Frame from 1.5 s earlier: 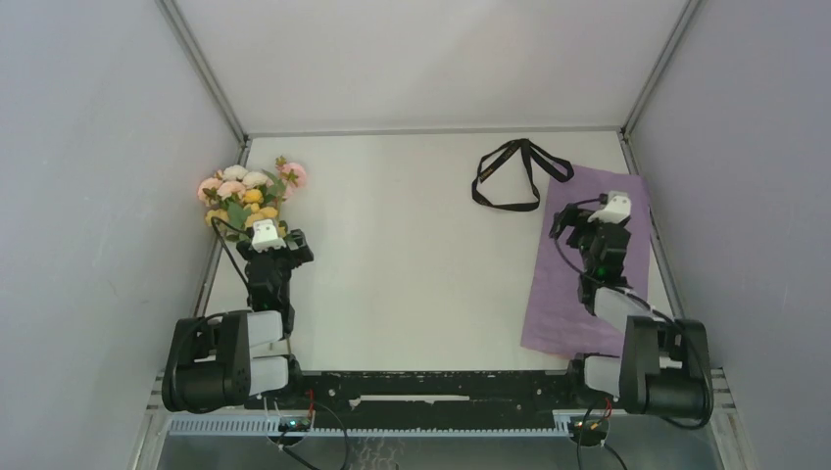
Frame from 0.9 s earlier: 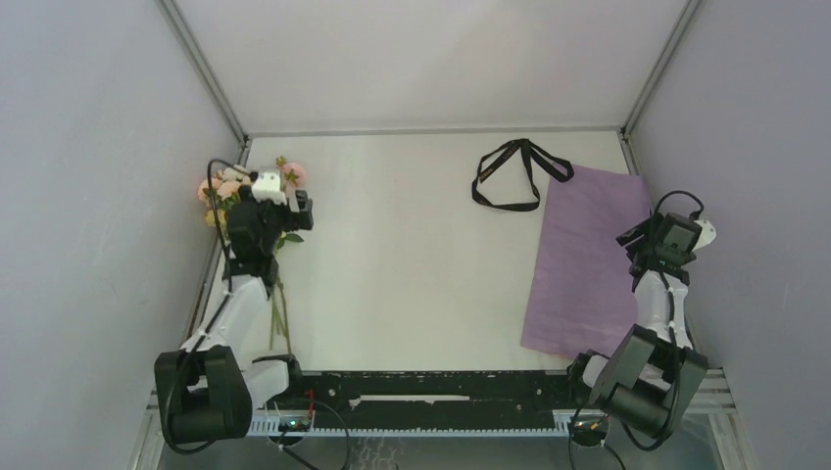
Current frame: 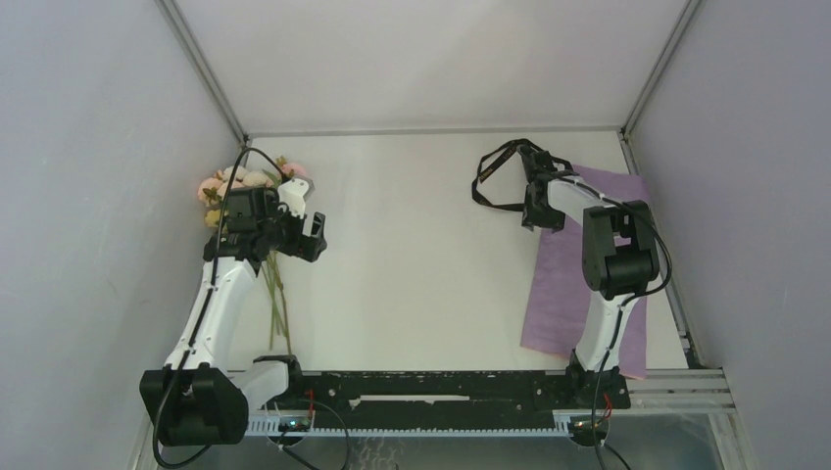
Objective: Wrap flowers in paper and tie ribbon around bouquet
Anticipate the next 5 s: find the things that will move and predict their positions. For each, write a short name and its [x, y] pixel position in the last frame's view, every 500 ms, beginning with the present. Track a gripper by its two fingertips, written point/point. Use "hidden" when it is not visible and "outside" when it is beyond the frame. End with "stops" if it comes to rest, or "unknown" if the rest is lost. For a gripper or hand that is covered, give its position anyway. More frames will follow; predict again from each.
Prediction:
purple and pink wrapping paper: [588, 266] [603, 268] [618, 270] [633, 273] [634, 228] [608, 164] [480, 187] [414, 216] [414, 223] stops
robot's left gripper: [295, 232]/[325, 245] [295, 231]/[326, 244] [295, 231]/[326, 244] [297, 231]/[327, 244] [297, 232]/[327, 245] [298, 229]/[328, 242] [285, 225]/[317, 238] [278, 231]/[309, 242] [335, 243]/[358, 271] [382, 261]/[392, 297] [388, 265]/[398, 300]
robot's right gripper: [536, 229]/[554, 231] [553, 229]/[566, 229] [574, 232]/[580, 231] [587, 231]/[592, 230] [597, 216]/[597, 216] [582, 135]/[582, 135] [373, 164]/[373, 164] [355, 189]/[371, 188] [476, 252]/[493, 256] [477, 269]/[492, 272] [486, 280]/[495, 281]

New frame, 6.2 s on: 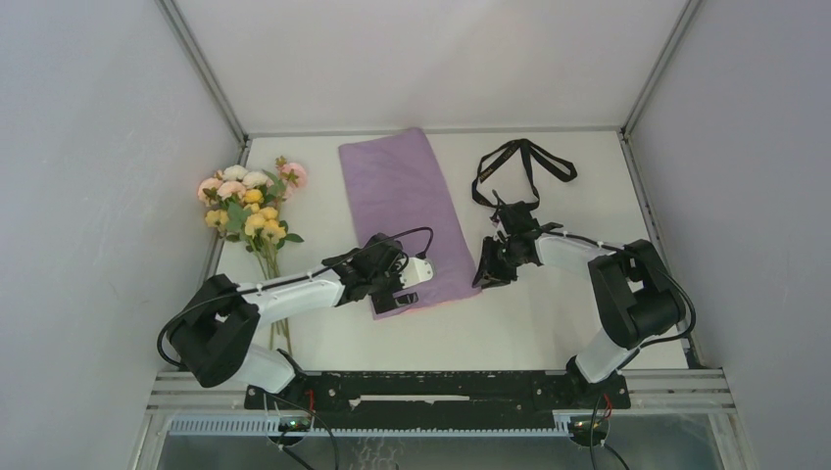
purple and pink wrapping paper: [408, 223] [406, 223] [405, 224] [417, 227] [426, 226] [411, 225] [373, 232] [364, 232] [361, 229] stops
robot's left gripper: [383, 265]/[393, 299] [383, 265]/[393, 299] [382, 266]/[391, 300] [380, 227]/[397, 263] [387, 218]/[409, 250] [397, 216]/[397, 216] [317, 205]/[317, 205] [305, 200]/[305, 200] stops
robot's right gripper: [474, 285]/[480, 286] [465, 283]/[468, 285] [465, 282]/[465, 282] [430, 236]/[430, 236] [417, 208]/[417, 208] [422, 212]/[422, 212] [457, 220]/[478, 228] [422, 225]/[438, 233] [416, 206]/[427, 213] [438, 176]/[448, 184] [412, 191]/[421, 197]

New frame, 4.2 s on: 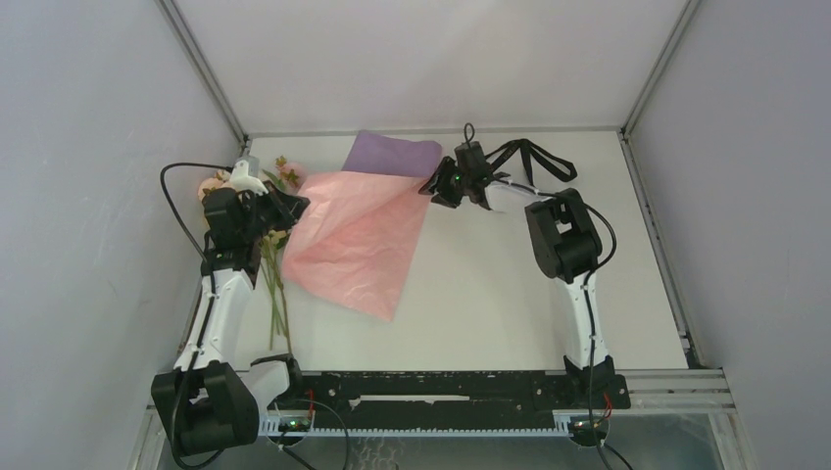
purple and pink wrapping paper: [360, 227] [357, 225] [355, 224] [358, 221] [383, 212] [409, 203] [411, 217] [405, 239] [403, 253] [418, 254] [443, 256]
black ribbon: [522, 174] [522, 174] [522, 174] [522, 174] [522, 174] [522, 174] [522, 174] [522, 174] [531, 177] [552, 185] [566, 191]
robot's left gripper: [307, 200]/[307, 200] [309, 201]/[309, 201] [308, 201]/[308, 201] [301, 198]/[301, 198] [281, 199]/[281, 199] [283, 208]/[283, 208] [283, 225]/[283, 225] [280, 232]/[280, 232] [286, 239]/[286, 239] [321, 236]/[321, 236] [349, 231]/[349, 231]
robot's right gripper: [423, 191]/[434, 199] [424, 185]/[434, 192] [411, 191]/[416, 195] [407, 196]/[409, 198] [437, 201]/[437, 201] [509, 237]/[509, 237] [559, 210]/[569, 219] [519, 177]/[536, 180] [548, 196]/[555, 198] [619, 232]/[626, 236] [526, 193]/[541, 195]

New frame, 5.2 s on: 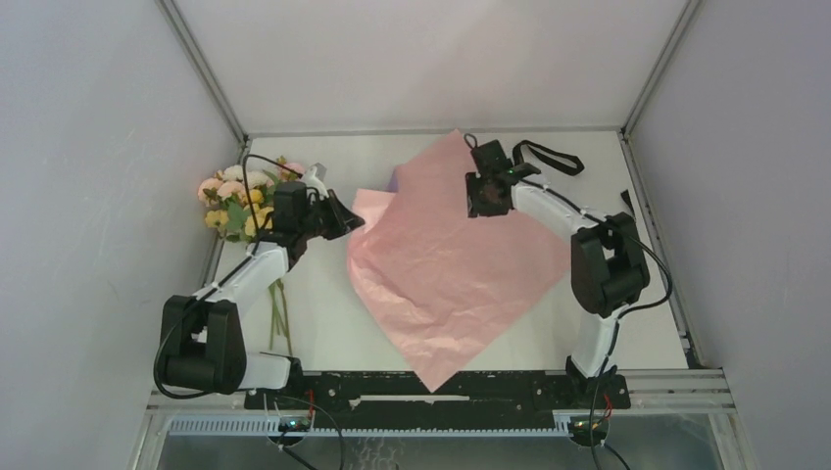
peach flower stem: [238, 236] [238, 236] [238, 236] [238, 236] [239, 233] [240, 229] [251, 215] [282, 180] [313, 145] [354, 150] [460, 173]
robot's left gripper: [362, 222]/[362, 222] [290, 229]/[319, 221] [218, 274]/[244, 263] [245, 272]/[262, 263] [235, 259]/[254, 252] [250, 261]/[262, 257] [251, 253]/[251, 253] [234, 210]/[234, 210] [321, 184]/[321, 184] [328, 187]/[330, 187] [250, 232]/[288, 232]
robot's right gripper: [475, 215]/[489, 214] [469, 243]/[483, 242] [452, 230]/[466, 228] [489, 248]/[503, 248] [492, 243]/[506, 243] [491, 245]/[505, 245] [493, 246]/[508, 246] [482, 240]/[496, 238] [332, 230]/[347, 215] [315, 223]/[315, 223] [445, 221]/[445, 221]

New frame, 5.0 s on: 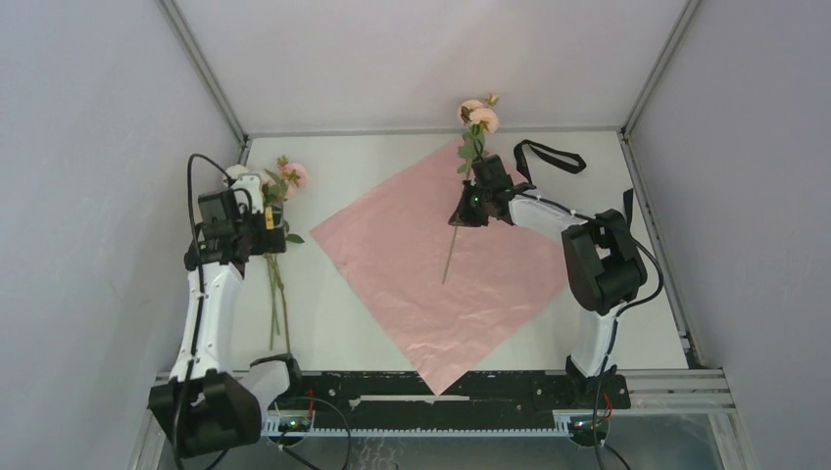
peach flower stem: [470, 175] [469, 199] stops
yellow flower stem: [258, 253] [258, 253] [258, 253] [258, 253] [234, 243] [199, 231] [212, 254] [221, 270] [222, 270] [220, 264] [230, 228]
white flower stem: [257, 234] [257, 234] [257, 234] [257, 233] [246, 238] [229, 250] [231, 254] stops
pink flower stem: [280, 234] [280, 234] [280, 234] [280, 234] [270, 230] [255, 223] stops
robot's left gripper: [244, 240]/[282, 239] [233, 268]/[267, 267] [250, 268]/[264, 267] [258, 269]/[268, 268] [251, 263]/[251, 263] [202, 215]/[202, 215] [242, 235]/[260, 234] [227, 293]/[245, 280] [224, 314]/[240, 299] [229, 300]/[230, 299] [226, 269]/[227, 268]
robot's right gripper: [450, 223]/[450, 223] [463, 239]/[473, 240] [457, 232]/[471, 231] [466, 229]/[481, 229] [471, 225]/[487, 224] [468, 220]/[484, 219] [437, 229]/[453, 226] [432, 240]/[447, 236] [436, 241]/[451, 237] stops

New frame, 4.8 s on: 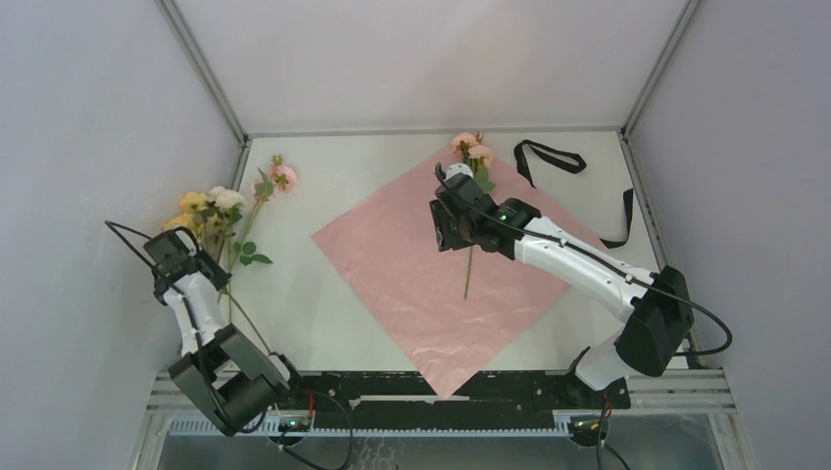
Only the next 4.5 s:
yellow flower stem: [214, 252] [267, 175] [334, 136] [427, 158] [449, 183] [461, 199] stops
white flower stem: [232, 257] [232, 257] [232, 257] [232, 257] [232, 257] [232, 257] [232, 255] [232, 253] [234, 217] [300, 199]
robot's left gripper: [221, 284]/[222, 283] [272, 187]/[273, 187] [302, 181]/[303, 180] [259, 210]/[289, 207] [209, 280]/[227, 277] [210, 256]/[217, 254] [222, 256]/[230, 253] [233, 257]/[233, 257] [232, 219]/[232, 219] [307, 202]/[307, 202]
robot's right gripper: [440, 240]/[456, 235] [374, 239]/[396, 226] [292, 217]/[299, 212] [400, 219]/[400, 219] [447, 234]/[458, 235] [437, 231]/[449, 231] [439, 234]/[452, 233] [441, 237]/[454, 235] [441, 230]/[455, 227] [323, 242]/[344, 229]

